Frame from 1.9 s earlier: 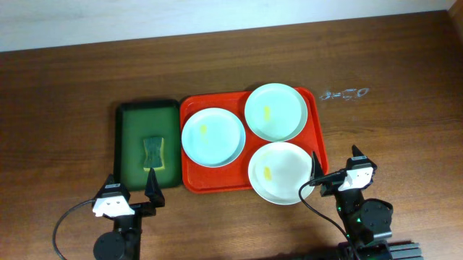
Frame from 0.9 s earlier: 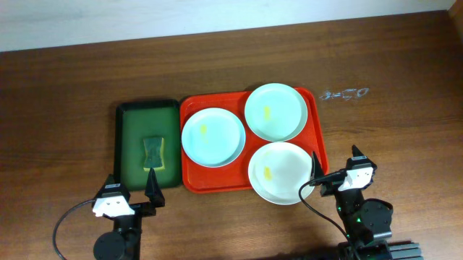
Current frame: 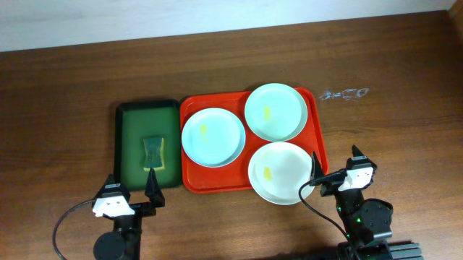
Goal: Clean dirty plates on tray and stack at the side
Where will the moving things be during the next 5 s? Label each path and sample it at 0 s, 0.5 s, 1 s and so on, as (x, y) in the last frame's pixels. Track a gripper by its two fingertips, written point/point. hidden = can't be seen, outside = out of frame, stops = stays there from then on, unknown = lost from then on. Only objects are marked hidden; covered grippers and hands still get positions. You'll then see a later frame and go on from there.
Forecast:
robot's left gripper: (113, 175)/(150, 169) (113, 175)/(150, 169) (113, 175)/(150, 169) (113, 175)/(150, 169) (115, 172)/(152, 168) (89, 157)/(136, 155) (103, 131)/(146, 121) (123, 139)/(151, 132) (127, 138)/(146, 133) stops
robot's right gripper: (315, 153)/(352, 147) (315, 153)/(352, 147) (315, 153)/(352, 147) (315, 153)/(352, 147) (313, 153)/(351, 146) (325, 133)/(366, 126) (282, 121)/(313, 123) (251, 131)/(266, 131) (242, 132)/(247, 132) (241, 135)/(250, 135) (238, 149)/(250, 150)

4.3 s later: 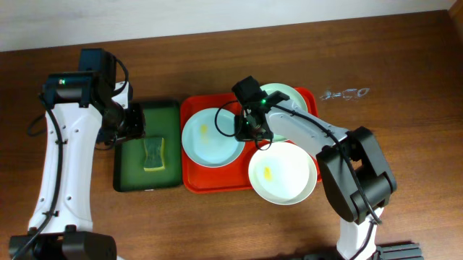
light blue plate: (213, 137) (214, 141) (214, 144) stops
robot's left gripper: (129, 138)/(144, 134) (129, 138)/(144, 134) (129, 138)/(144, 134) (129, 138)/(144, 134) (129, 138)/(144, 134) (129, 138)/(145, 134) (129, 137)/(144, 134) (129, 137)/(144, 133) (129, 137)/(144, 134) (129, 137)/(144, 134) (140, 151)/(151, 148)
robot's right gripper: (244, 136)/(247, 136) (245, 142)/(245, 142) (235, 137)/(251, 139) (232, 112)/(262, 123) (262, 118)/(275, 123) (240, 125)/(256, 128) (244, 137)/(253, 138) (238, 142)/(246, 142) (242, 141)/(247, 141) stops

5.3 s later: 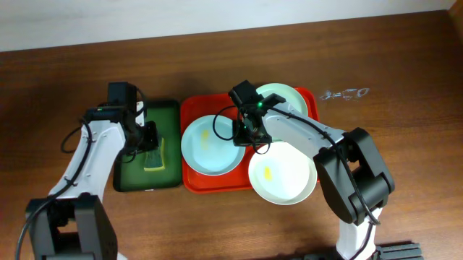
green and yellow sponge: (153, 154) (153, 154) (153, 155) (153, 151) (156, 130) (158, 122) (168, 122) (191, 127) (206, 133) (204, 131) (202, 138)
robot's left gripper: (143, 147)/(154, 144) (150, 149)/(159, 148) (150, 155)/(158, 154) (151, 158)/(155, 158) (146, 122)/(146, 122) (159, 122)/(159, 122) (161, 122)/(161, 122) (194, 131)/(194, 131) (210, 141)/(210, 141) (202, 130)/(202, 130) (217, 140)/(217, 140)

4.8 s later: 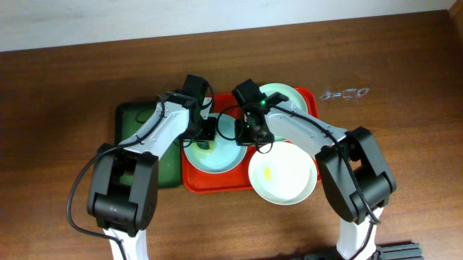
light blue plate: (215, 143) (215, 143) (215, 143) (215, 143) (215, 143) (216, 144) (204, 138) (183, 126) (162, 114) (150, 102) (142, 89)
green and yellow sponge: (204, 136) (200, 140) (174, 146) (148, 152) (149, 165) stops
robot's left gripper: (208, 139)/(208, 139) (202, 142)/(202, 142) (214, 141)/(214, 141) (147, 152)/(147, 152) (132, 169)/(155, 164) (75, 128)/(116, 108) stops
robot's right gripper: (246, 141)/(246, 141) (246, 141)/(246, 141) (246, 142)/(247, 142) (246, 142)/(247, 142) (242, 143)/(251, 143) (247, 145)/(247, 145) (246, 138)/(246, 138) (241, 121)/(241, 121) (191, 107)/(191, 107) (191, 105)/(191, 105) (189, 94)/(189, 94)

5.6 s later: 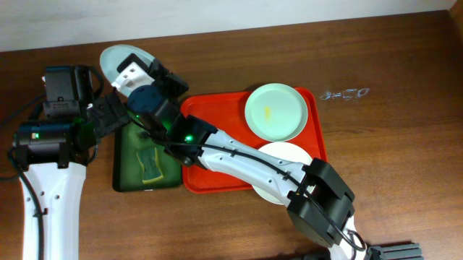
light blue plate: (133, 73) (143, 66) (184, 91) (329, 96) (358, 114) (353, 119) stops
robot's right gripper: (157, 61)/(157, 61) (161, 58)/(161, 58) (210, 84)/(210, 84) (365, 95)/(366, 95) (390, 136)/(390, 136) (370, 139)/(379, 145) (327, 162)/(338, 165) (310, 173)/(319, 174) (312, 181)/(321, 182) (304, 175)/(315, 177) (311, 180)/(320, 182)

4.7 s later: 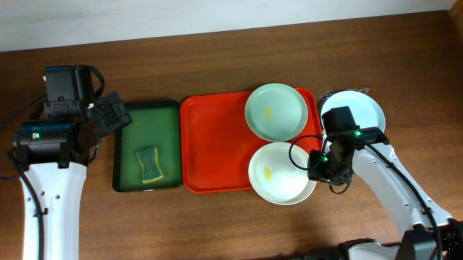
white plate: (282, 173) (282, 174) (281, 175) (262, 166) (242, 157) (227, 151) stops
robot's left gripper: (74, 129)/(116, 109) (74, 129)/(116, 109) (74, 129)/(116, 109) (74, 129)/(116, 109) (74, 129)/(116, 109) (75, 129)/(116, 109) (74, 129)/(116, 109) (74, 129)/(116, 109) (79, 121)/(119, 101) (98, 153)/(137, 136) (116, 153)/(142, 143)
robot's right gripper: (309, 176)/(321, 178) (311, 182)/(319, 184) (313, 183)/(313, 183) (285, 173)/(285, 173) (257, 163)/(257, 163) (258, 161)/(259, 162) (261, 146)/(291, 153) (259, 154)/(272, 155) (260, 153)/(274, 154) (262, 159)/(277, 160) (261, 159)/(277, 160)

